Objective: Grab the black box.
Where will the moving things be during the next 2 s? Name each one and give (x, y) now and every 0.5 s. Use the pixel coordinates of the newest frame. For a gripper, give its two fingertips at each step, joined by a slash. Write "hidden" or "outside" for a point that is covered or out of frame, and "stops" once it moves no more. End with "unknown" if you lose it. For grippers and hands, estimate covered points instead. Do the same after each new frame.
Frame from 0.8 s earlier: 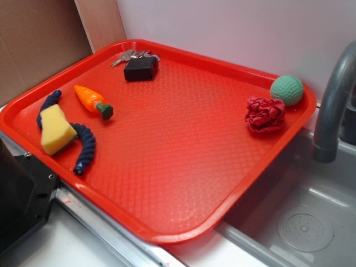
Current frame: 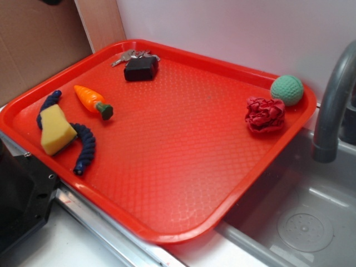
robot's right gripper: outside (93, 13)/(106, 28) (136, 45)/(140, 63) (150, 66)/(151, 86) (150, 71)/(150, 89)

